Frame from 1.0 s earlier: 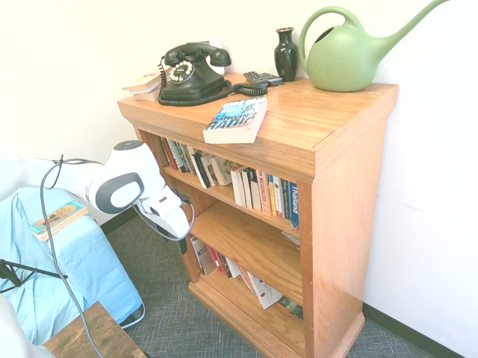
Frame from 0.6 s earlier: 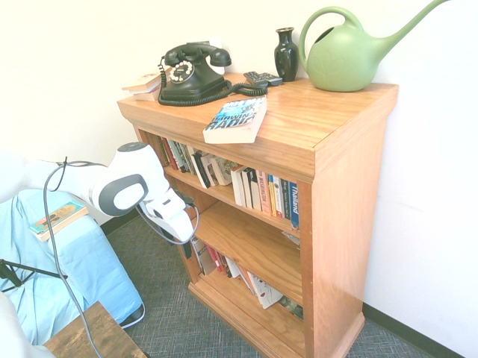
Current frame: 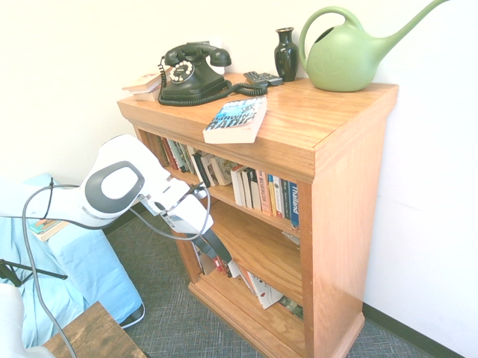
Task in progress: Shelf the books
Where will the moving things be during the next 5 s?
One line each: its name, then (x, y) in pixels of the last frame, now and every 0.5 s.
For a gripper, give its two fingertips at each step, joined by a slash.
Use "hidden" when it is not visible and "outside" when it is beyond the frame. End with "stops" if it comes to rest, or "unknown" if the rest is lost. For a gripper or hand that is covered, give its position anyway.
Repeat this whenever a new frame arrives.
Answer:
blue Darwin's Radio paperback book: (237, 120) (237, 120) (237, 120) (237, 120) (237, 120) (238, 120) (238, 120) (238, 120) (235, 119) (204, 116) (164, 138)
gripper: (228, 255)/(215, 252) (244, 210)/(237, 225) (228, 152)/(231, 181) (220, 127)/(227, 161) (233, 113)/(239, 148) (245, 109)/(251, 144) (248, 112)/(253, 144) (246, 122)/(249, 142) (245, 132)/(246, 139) (219, 132)/(220, 139) (146, 182)/(144, 183)

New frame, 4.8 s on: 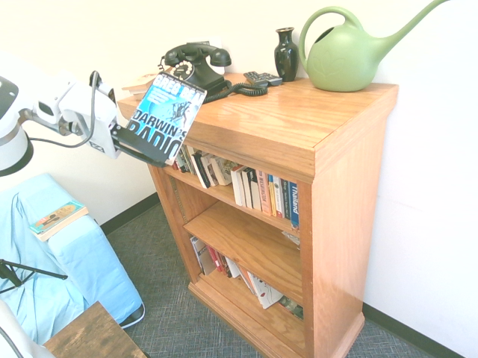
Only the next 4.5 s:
blue Darwin's Radio paperback book: (164, 119) (163, 168) (172, 196) (194, 190) (206, 183) (214, 180) (220, 177) stops
gripper: (168, 155)/(167, 158) (135, 218)/(132, 216) (163, 232)/(159, 230) (184, 218)/(180, 216) (197, 212)/(193, 211) (206, 204)/(202, 202) (214, 199)/(211, 198) (213, 198)/(209, 197) stops

